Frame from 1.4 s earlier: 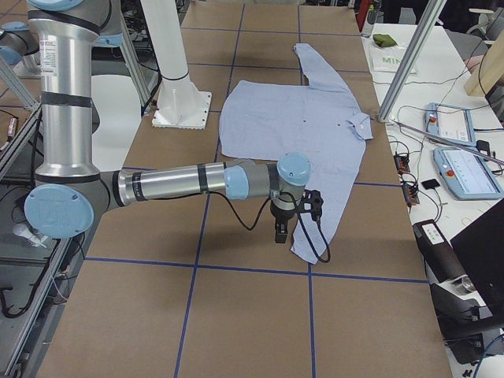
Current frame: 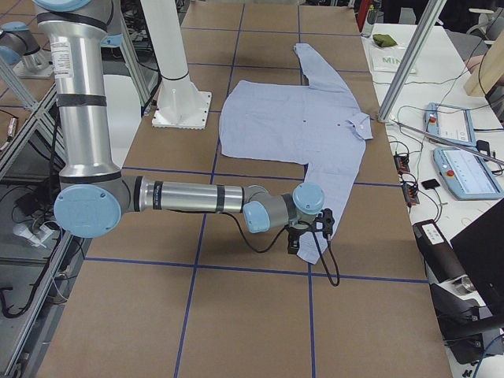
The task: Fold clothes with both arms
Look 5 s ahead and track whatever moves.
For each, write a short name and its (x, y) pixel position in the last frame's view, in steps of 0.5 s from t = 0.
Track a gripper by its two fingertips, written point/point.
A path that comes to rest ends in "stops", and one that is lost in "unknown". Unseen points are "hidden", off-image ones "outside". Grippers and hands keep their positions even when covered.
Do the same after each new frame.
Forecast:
robot's right gripper: (290, 223)/(289, 248) (300, 226)/(297, 248) (300, 230)/(295, 249) (296, 234)/(291, 252) (295, 237)/(291, 251) (298, 236)/(293, 250) (298, 239)/(292, 252) (298, 242)/(292, 254) (296, 247)/(294, 251) (299, 246)/(299, 246) (324, 201)/(324, 201)

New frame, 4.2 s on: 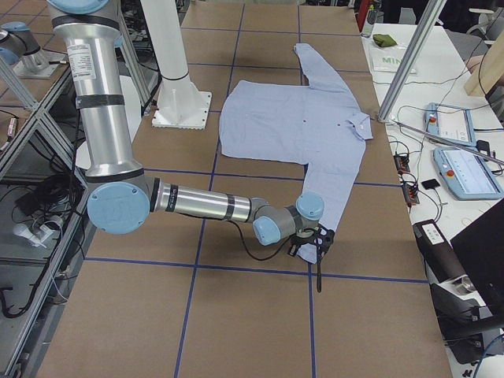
light blue shirt: (301, 131) (300, 129) (300, 128) (299, 124) (297, 121) stops
robot's left gripper: outside outside outside outside outside outside outside outside/(294, 2) (293, 18)/(294, 22) (297, 35)/(299, 39) (296, 43)/(298, 46)
robot's right gripper: (295, 249)/(295, 249) (307, 238)/(307, 238) (326, 182)/(326, 182) (324, 126)/(324, 126) (319, 90)/(319, 90) (317, 84)/(317, 84) (316, 80)/(314, 86) (316, 72)/(312, 88) (313, 91)/(308, 108) (313, 104)/(307, 122) (312, 111)/(307, 129)

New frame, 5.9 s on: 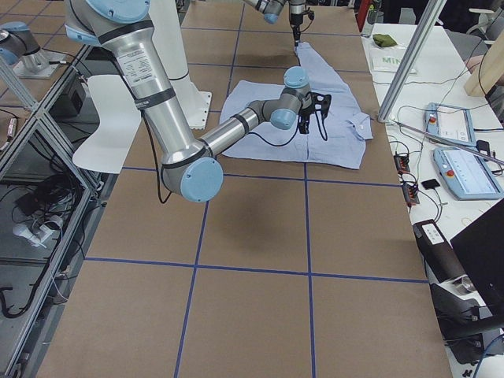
robot's left gripper: (296, 47)/(296, 47) (309, 44)/(309, 44) (321, 58)/(321, 58) (318, 82)/(318, 82) (308, 96)/(308, 96) (308, 100)/(311, 100) (295, 82)/(301, 82) (287, 58)/(287, 59) (285, 49)/(284, 51) (285, 46)/(285, 47) (285, 45)/(285, 45)
robot's right gripper: (312, 114)/(307, 132) (315, 120)/(310, 138) (316, 138)/(311, 158) (316, 147)/(311, 167) (318, 150)/(312, 170) (318, 150)/(312, 170) (307, 136)/(299, 155) (269, 127)/(259, 143) (242, 130)/(229, 142) (237, 144)/(225, 154) (233, 146)/(222, 154)

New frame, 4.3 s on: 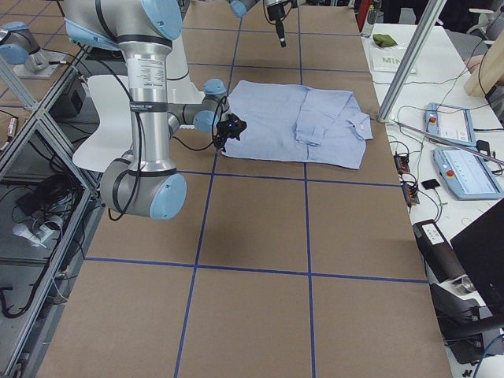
robot's left gripper: (285, 47)/(284, 48) (285, 45)/(285, 46) (285, 45)/(285, 46) (285, 45)/(285, 45) (285, 44)/(285, 45) (285, 45)/(285, 45) (278, 47)/(280, 49) (257, 59)/(260, 64) (247, 69)/(251, 75) (245, 74)/(248, 80) (242, 77)/(245, 83)
robot's right gripper: (238, 140)/(225, 151) (235, 145)/(224, 154) (230, 147)/(219, 155) (227, 149)/(218, 156) (226, 151)/(219, 156) (223, 153)/(222, 153) (223, 148)/(223, 148) stops

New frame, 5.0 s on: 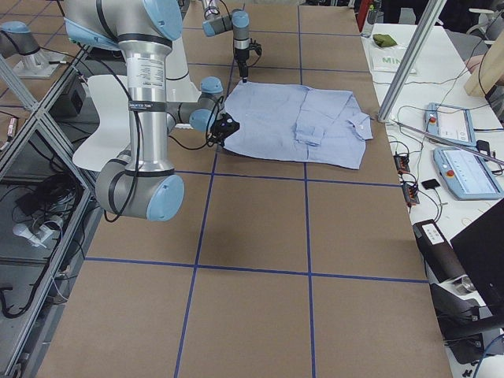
light blue shirt: (294, 124) (294, 124) (294, 124) (294, 124) (294, 124) (291, 123) (285, 120) (288, 120) (296, 120) (304, 120) (309, 120)
robot's left gripper: (242, 77)/(245, 83) (241, 79)/(243, 84) (241, 80)/(243, 84) (242, 81)/(243, 84) (242, 82)/(243, 84) (241, 80)/(241, 80) (226, 76)/(226, 76) (222, 74)/(222, 74) (244, 60)/(244, 60) (265, 50)/(265, 50) (287, 56)/(287, 56)
robot's right gripper: (222, 146)/(222, 146) (223, 146)/(223, 146) (223, 146)/(223, 146) (223, 146)/(223, 146) (223, 146)/(223, 147) (223, 146)/(223, 146) (221, 145)/(221, 145) (222, 140)/(221, 140) (245, 128)/(245, 128) (269, 113)/(269, 113) (291, 118)/(291, 118)

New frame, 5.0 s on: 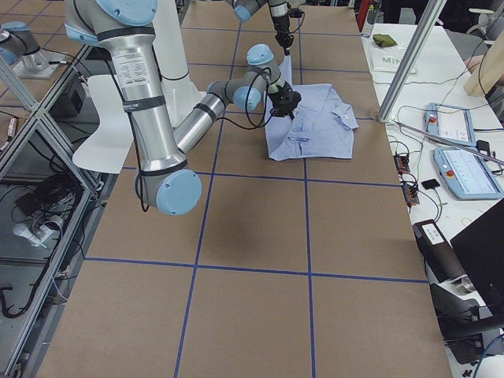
robot's left gripper: (288, 56)/(288, 56) (303, 66)/(303, 66) (317, 73)/(317, 73) (321, 75)/(321, 75) (323, 76)/(323, 76) (325, 77)/(325, 77) (328, 71)/(330, 72) (327, 67)/(329, 68) stops
robot's right gripper: (292, 118)/(292, 118) (312, 129)/(312, 129) (326, 140)/(326, 140) (334, 146)/(334, 146) (338, 151)/(338, 151) (338, 153)/(338, 154) (344, 148)/(339, 152) (340, 138)/(329, 147) (299, 145)/(288, 154) (288, 152)/(276, 160) (287, 153)/(278, 159)

